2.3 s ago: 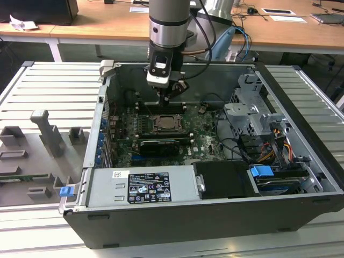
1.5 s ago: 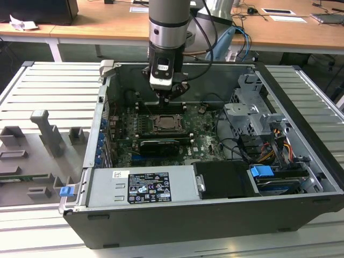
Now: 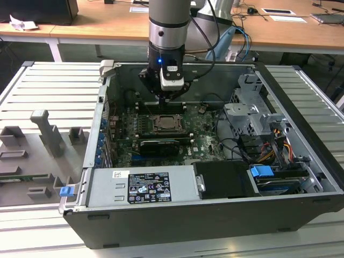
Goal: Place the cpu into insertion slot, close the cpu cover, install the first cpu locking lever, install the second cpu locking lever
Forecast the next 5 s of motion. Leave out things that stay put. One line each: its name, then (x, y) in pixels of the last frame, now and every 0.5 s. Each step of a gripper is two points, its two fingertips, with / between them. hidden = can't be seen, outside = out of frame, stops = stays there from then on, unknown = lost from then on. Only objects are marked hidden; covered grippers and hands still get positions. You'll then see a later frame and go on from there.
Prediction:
gripper: (163, 110)/(163, 110) (163, 110)/(162, 110) (162, 110)/(162, 110) (162, 110)/(162, 110) (160, 110)/(160, 110) (159, 110)/(158, 110) (154, 110)/(154, 110) (146, 111)/(146, 111) (142, 111)/(142, 112) (140, 111)/(140, 111) (138, 109)/(138, 109)

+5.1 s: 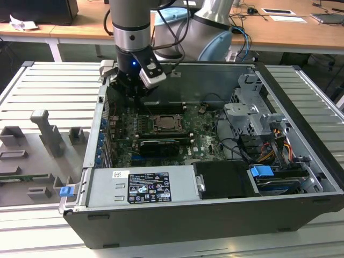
metal CPU locking lever: (147, 108) (147, 108) (148, 108) (149, 107) (149, 107) (150, 107) (151, 106) (153, 106) (157, 107) (162, 109) (164, 110)
gripper: (138, 109)/(137, 109) (138, 106)/(137, 106) (138, 105)/(138, 105) (141, 105)/(141, 105) (143, 105)/(142, 105) (145, 105)/(145, 105) (147, 105)/(146, 105) (149, 105)/(149, 105) (151, 105)/(151, 105) (154, 105)/(154, 105) (157, 105)/(156, 105)

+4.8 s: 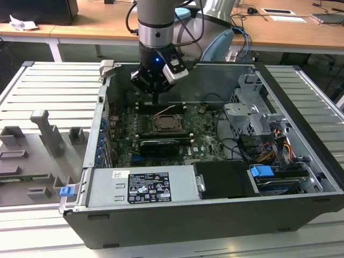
gripper: (156, 105)/(156, 105) (158, 105)/(158, 105) (161, 104)/(161, 104) (161, 105)/(161, 105) (161, 106)/(161, 106) (161, 106)/(161, 106) (162, 109)/(161, 109) (163, 110)/(163, 110) (164, 110)/(164, 110) (166, 111)/(166, 111) (168, 112)/(168, 112)

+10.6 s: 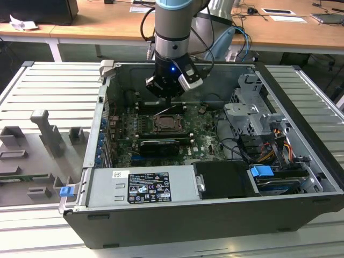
gripper: (167, 107)/(167, 107) (168, 108)/(168, 108) (169, 108)/(169, 108) (170, 111)/(170, 111) (171, 112)/(171, 112) (171, 114)/(171, 114) (171, 115)/(171, 115) (171, 115)/(171, 115) (171, 116)/(171, 116) (171, 114)/(171, 114) (171, 112)/(171, 112)

